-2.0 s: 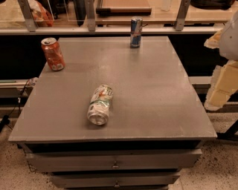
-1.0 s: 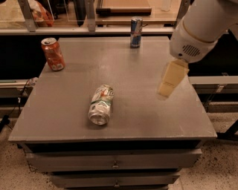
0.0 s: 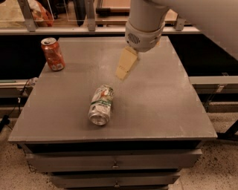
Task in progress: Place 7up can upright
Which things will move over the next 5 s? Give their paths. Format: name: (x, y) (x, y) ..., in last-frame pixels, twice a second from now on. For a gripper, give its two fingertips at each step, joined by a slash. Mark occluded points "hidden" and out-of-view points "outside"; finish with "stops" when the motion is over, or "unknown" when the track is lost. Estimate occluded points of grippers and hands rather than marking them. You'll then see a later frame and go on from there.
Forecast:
green and silver 7up can: (101, 105) (101, 105) (101, 105) (101, 105) (101, 105) (101, 105) (101, 105) (101, 105) (101, 105) (101, 106) (107, 99)
robot gripper with tan fingers: (119, 79)/(158, 44) (114, 76)/(158, 45) (107, 73)/(157, 52) (98, 70)/(157, 62) (91, 74)/(151, 73) (85, 79)/(143, 84) (78, 86)/(135, 92) (74, 90)/(128, 90) (84, 95)/(117, 94) (89, 98)/(116, 97) (96, 91)/(121, 91)

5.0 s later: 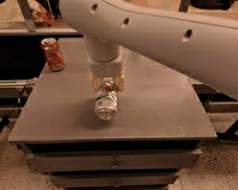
green and silver 7up can: (107, 99) (125, 83) (135, 77) (136, 73) (130, 67) (126, 59) (121, 42) (123, 30) (123, 25) (124, 24) (132, 24)
robot gripper with tan fingers: (96, 91)/(121, 91) (111, 75)/(138, 71) (121, 67)/(146, 62) (121, 62)/(144, 56) (115, 57)/(138, 51) (112, 48)/(135, 43) (108, 29)/(130, 24) (110, 17)/(132, 12) (110, 12)/(132, 7) (110, 14)/(133, 6) (117, 19)/(138, 4)

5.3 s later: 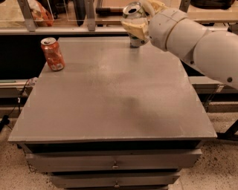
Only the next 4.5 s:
green and silver 7up can: (136, 24) (138, 28) (139, 35) (138, 43) (138, 49) (139, 52) (140, 56) (141, 59) stops
robot gripper with tan fingers: (122, 23)/(142, 2) (125, 25)/(144, 7) (126, 30)/(146, 15) (126, 37)/(146, 25) (128, 43)/(146, 32) (129, 46)/(147, 36) (131, 50)/(148, 40) (131, 53)/(152, 42) (129, 54)/(160, 37) (127, 55)/(169, 32)

